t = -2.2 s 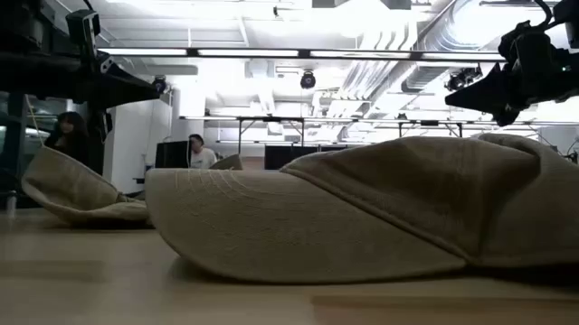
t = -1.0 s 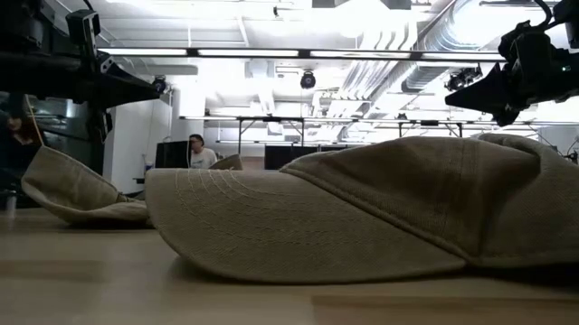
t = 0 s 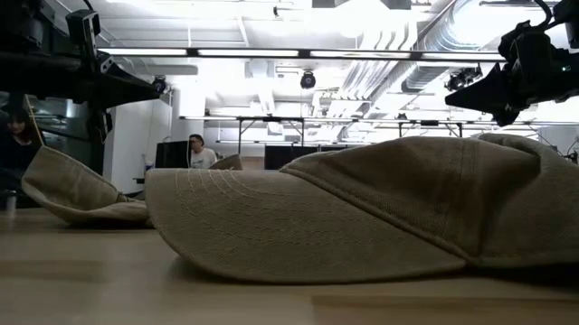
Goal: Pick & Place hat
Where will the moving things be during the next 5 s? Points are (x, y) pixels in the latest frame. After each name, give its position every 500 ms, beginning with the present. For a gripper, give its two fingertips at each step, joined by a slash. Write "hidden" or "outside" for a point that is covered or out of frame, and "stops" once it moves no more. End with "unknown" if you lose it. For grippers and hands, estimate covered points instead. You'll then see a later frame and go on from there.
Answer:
robot's left gripper: (155, 94)/(155, 94) (154, 94)/(154, 94) (153, 91)/(153, 90) (155, 77)/(157, 63) (163, 76)/(173, 62) (158, 114)/(179, 111) (147, 144)/(173, 143) (158, 171)/(183, 172) (161, 179)/(184, 180) (164, 186)/(186, 189) (163, 187)/(184, 189)

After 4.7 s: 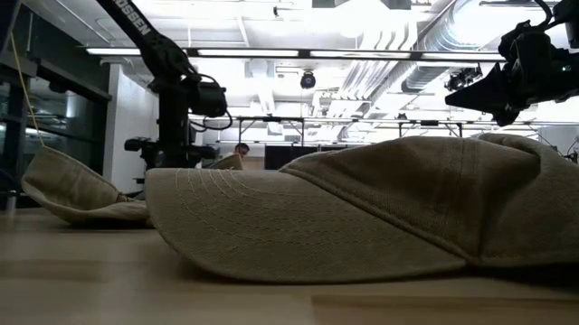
gray baseball cap: (149, 199) (149, 199) (149, 198) (147, 194) (144, 189) (139, 174) (142, 150) (152, 126) (168, 114) (187, 106) (205, 98)
robot's left gripper: (162, 186)/(185, 188) (158, 192)/(180, 195) (162, 194)/(178, 196) (169, 195)/(169, 195) (166, 188)/(166, 188) (161, 167)/(161, 167) (167, 139)/(167, 139) (178, 108)/(178, 108) (181, 99)/(181, 99) (194, 84)/(194, 84) (227, 79)/(227, 79)

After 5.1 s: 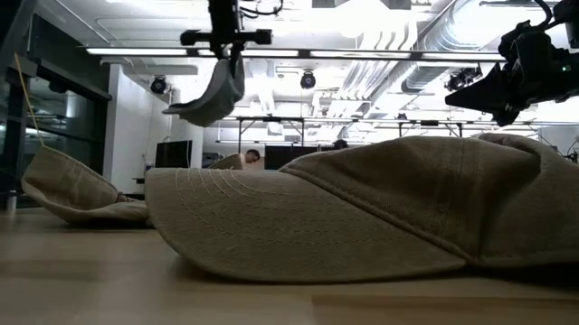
gray baseball cap: (212, 97) (226, 102) (233, 116) (234, 122) (236, 131) (239, 146) (241, 162) (240, 167) (240, 173) (243, 178) (244, 181)
robot's left gripper: (232, 79)/(232, 79) (248, 84)/(248, 84) (253, 99)/(253, 99) (255, 102)/(255, 102) (256, 109)/(256, 109) (263, 131)/(263, 131) (268, 143)/(268, 143) (264, 145)/(264, 145) (259, 158)/(260, 158) (254, 156)/(268, 159) (254, 147)/(277, 151)

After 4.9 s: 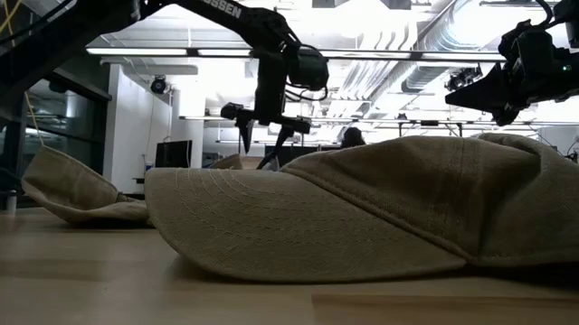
tan baseball cap: (125, 190) (125, 190) (125, 190) (125, 190) (125, 190) (125, 190) (125, 190) (125, 190) (125, 190) (125, 190) (109, 194)
robot's left gripper: (251, 152)/(273, 156) (270, 134)/(293, 135) (270, 112)/(294, 110) (235, 101)/(262, 98) (143, 118)/(176, 106) (71, 138)/(114, 117) (41, 159)/(90, 137) (41, 198)/(94, 176) (81, 211)/(127, 195) (88, 216)/(131, 204) (85, 221)/(113, 215)

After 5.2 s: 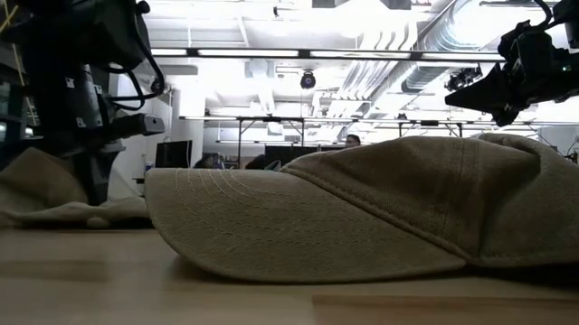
tan baseball cap: (101, 195) (104, 184) (153, 153) (234, 99) (272, 72) (301, 74) (305, 69) (300, 67) (301, 69) (304, 68) (306, 62)
robot's left gripper: (91, 220)/(94, 219) (105, 195)/(105, 195) (141, 145)/(141, 145) (200, 99)/(200, 99) (254, 82)/(254, 82) (293, 86)/(293, 86) (295, 78)/(295, 78) (288, 78)/(288, 78) (284, 80)/(284, 80) (290, 77)/(290, 77) (293, 71)/(293, 71)
robot's right gripper: (448, 100)/(448, 100) (448, 100)/(448, 100) (448, 100)/(448, 100) (448, 100)/(448, 100) (448, 98)/(448, 98) (448, 78)/(447, 88) (428, 59)/(428, 91) (388, 61)/(389, 93) (322, 44)/(328, 76) (306, 53)/(312, 83) (309, 56)/(316, 87)

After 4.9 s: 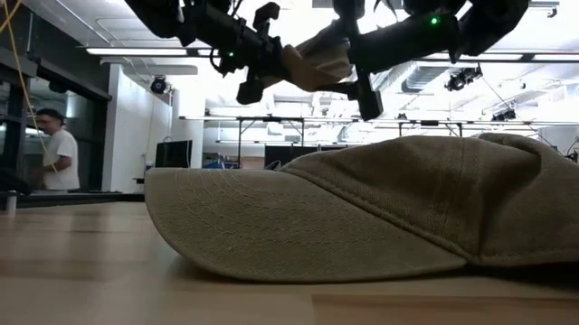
tan baseball cap: (306, 63) (307, 60) (306, 61) (305, 64) (305, 64) (302, 66) (293, 80) (295, 99) (317, 90) (333, 78) (337, 120)
robot's left gripper: (292, 72)/(292, 72) (295, 70)/(295, 70) (297, 69)/(297, 69) (299, 68)/(299, 68) (301, 68)/(301, 68) (304, 70)/(305, 66) (288, 81)/(300, 55) (238, 78)/(257, 54) (224, 73)/(244, 48) (229, 70)/(248, 43) (229, 69)/(248, 42)
robot's right gripper: (305, 55)/(312, 86) (313, 63)/(320, 91) (314, 68)/(321, 95) (308, 68)/(316, 94) (305, 79)/(307, 84) (304, 80)/(304, 80) (304, 86)/(304, 86) (302, 85)/(302, 85) (315, 79)/(315, 79) (345, 63)/(345, 63) (343, 128)/(343, 128)

